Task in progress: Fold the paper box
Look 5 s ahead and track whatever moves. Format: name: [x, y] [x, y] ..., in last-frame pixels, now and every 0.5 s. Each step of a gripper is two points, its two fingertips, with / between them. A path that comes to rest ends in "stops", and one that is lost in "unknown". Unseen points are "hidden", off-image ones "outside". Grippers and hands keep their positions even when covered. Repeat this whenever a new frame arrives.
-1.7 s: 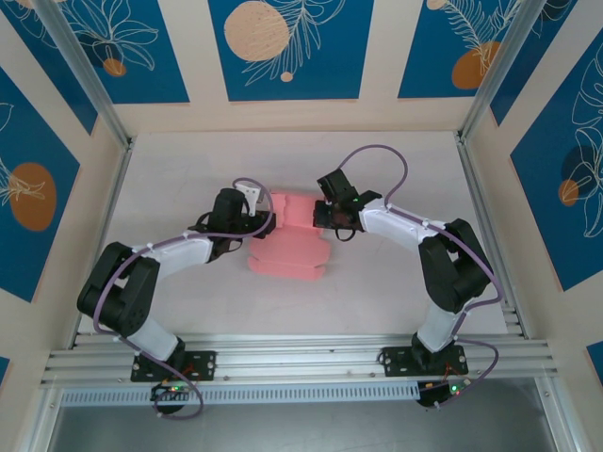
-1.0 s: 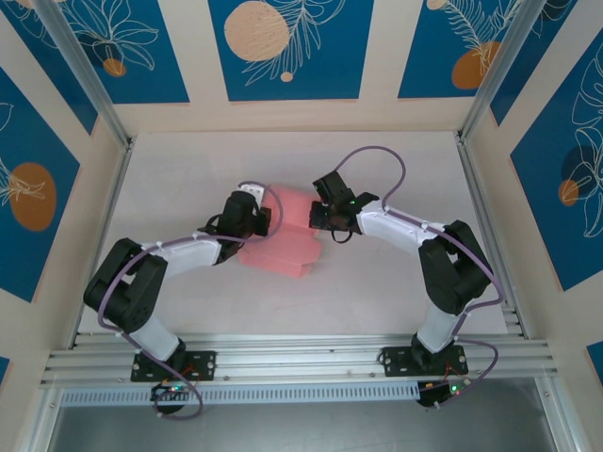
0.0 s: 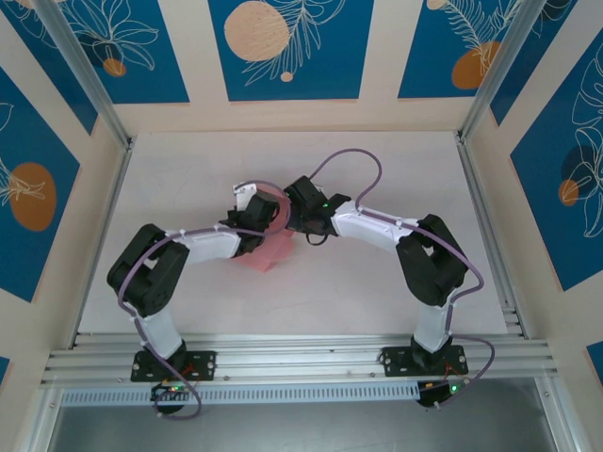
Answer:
pink paper box: [263, 230] [261, 236] [257, 240] [248, 240] [251, 243] [263, 250] [275, 257] [281, 260] [278, 258] [277, 260] [275, 263]
robot's left gripper: [243, 207]/[247, 206] [248, 208]/[257, 208] [241, 208]/[246, 208] [229, 206]/[232, 206] [227, 214]/[242, 211] [232, 225]/[252, 222] [237, 236]/[251, 235] [237, 253]/[252, 253] [243, 245]/[255, 244] [245, 242]/[254, 241] [239, 239]/[251, 239]
robot's right gripper: [296, 221]/[298, 221] [298, 226]/[299, 226] [293, 228]/[295, 228] [282, 223]/[284, 223] [287, 227]/[289, 227] [299, 234]/[301, 234] [306, 243]/[307, 243] stops

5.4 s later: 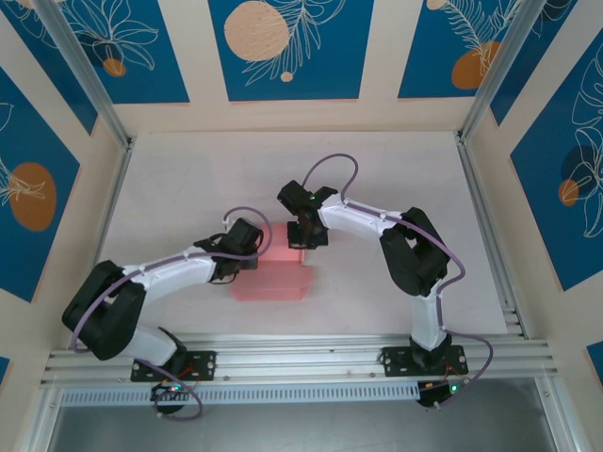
robot's left gripper: [237, 254]/[250, 253] [240, 254]/[248, 254] [239, 250]/[246, 250] [241, 241]/[250, 241] [239, 248]/[246, 248] [238, 246]/[243, 246] [239, 247]/[240, 247] [230, 248]/[244, 248] [233, 236]/[247, 236] [231, 234]/[240, 234] [233, 233]/[242, 233]

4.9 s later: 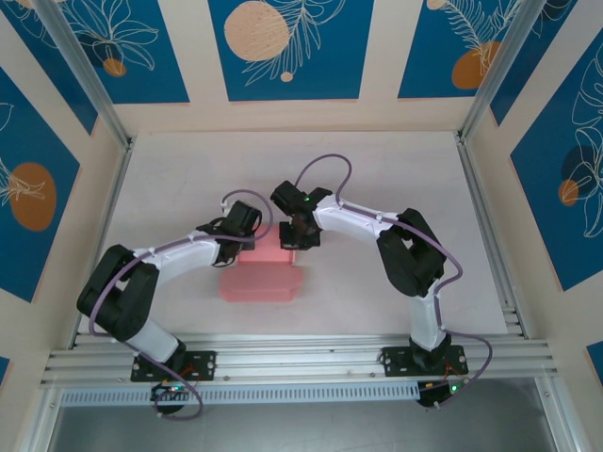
pink paper box: [263, 266] [262, 265] [259, 266] [258, 266] [260, 268] [259, 268] [257, 265] [256, 263] [251, 264] [256, 263] [274, 264]
robot's left gripper: [232, 233]/[241, 233] [236, 234]/[241, 234] [230, 234]/[232, 234] [232, 238]/[238, 238] [228, 239]/[239, 238] [229, 245]/[240, 244] [227, 242]/[236, 240] [229, 239]/[237, 237] [226, 237]/[228, 237] [228, 238]/[232, 237] [215, 239]/[240, 228]

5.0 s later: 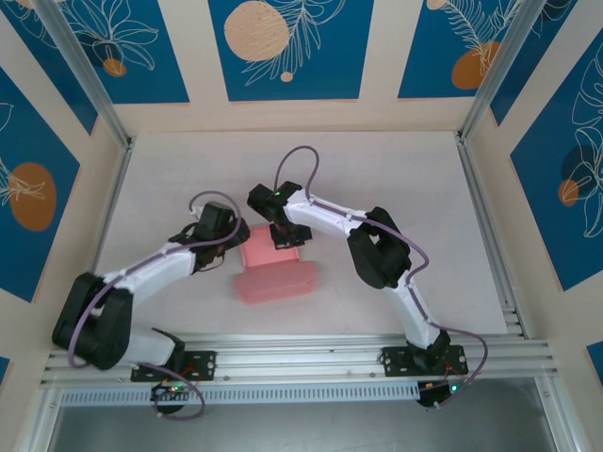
pink paper box: [274, 264] [295, 263] [293, 258] [292, 252] [293, 248] [292, 248] [290, 248] [285, 239] [288, 234] [290, 226] [293, 220]
robot's left gripper: [216, 240]/[240, 228] [185, 235]/[212, 216] [188, 237]/[215, 218] [197, 237]/[222, 222] [216, 237]/[232, 229] [241, 223]/[260, 220] [248, 226]/[265, 223] [242, 213]/[262, 214] [246, 207]/[262, 218] [255, 224]/[263, 230] [253, 217]/[263, 225]
robot's right gripper: [296, 244]/[298, 243] [307, 244]/[309, 243] [308, 246]/[314, 241] [286, 235]/[300, 222] [271, 214]/[288, 201] [314, 220]/[349, 216] [303, 247]/[330, 256] [314, 228]/[318, 228] [312, 211]/[312, 211] [309, 201]/[310, 201] [301, 204]/[317, 194]

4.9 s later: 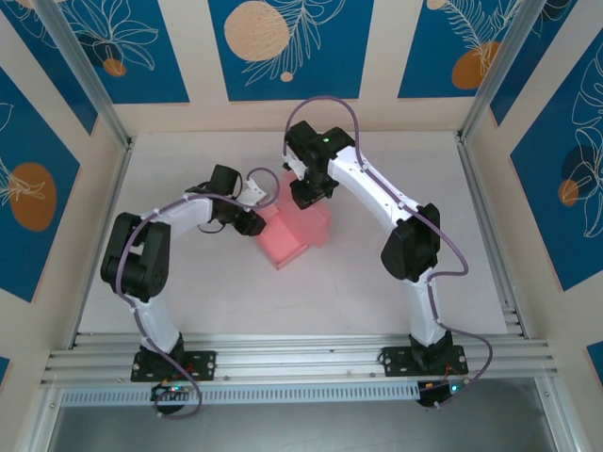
pink paper box: [292, 220] [294, 220] [296, 219] [299, 218] [300, 218] [295, 214] [287, 214] [283, 214] stops
robot's left gripper: [254, 219]/[263, 227] [254, 214]/[263, 221] [255, 219]/[265, 224] [256, 218]/[267, 222] [256, 220]/[267, 224] [256, 219]/[268, 223] [245, 212]/[268, 210] [218, 238]/[233, 225] [239, 227]/[251, 213] [254, 217]/[265, 208] [243, 219]/[261, 209]
robot's right gripper: [304, 204]/[314, 197] [313, 193]/[343, 186] [312, 246]/[342, 255] [315, 221]/[344, 230] [325, 212]/[350, 221] [324, 211]/[330, 212] [315, 199]/[316, 199] stops

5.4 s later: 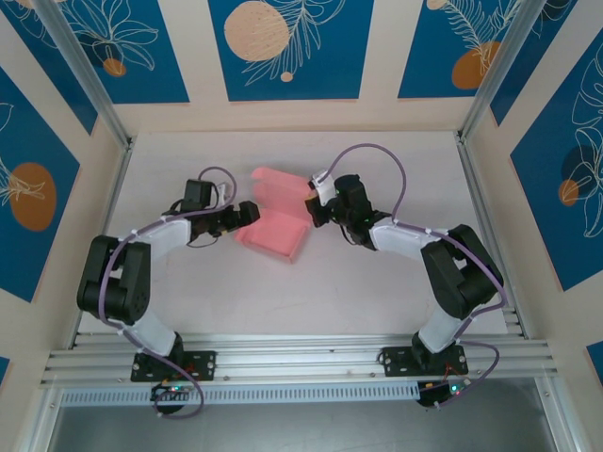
robot's left gripper: [236, 225]/[259, 215] [243, 229]/[263, 220] [226, 227]/[253, 221] [242, 223]/[264, 219] [252, 215]/[268, 209] [237, 205]/[257, 203] [229, 213]/[255, 215] [246, 216]/[265, 215] [250, 216]/[264, 216] [251, 223]/[264, 224] [253, 218]/[269, 218]

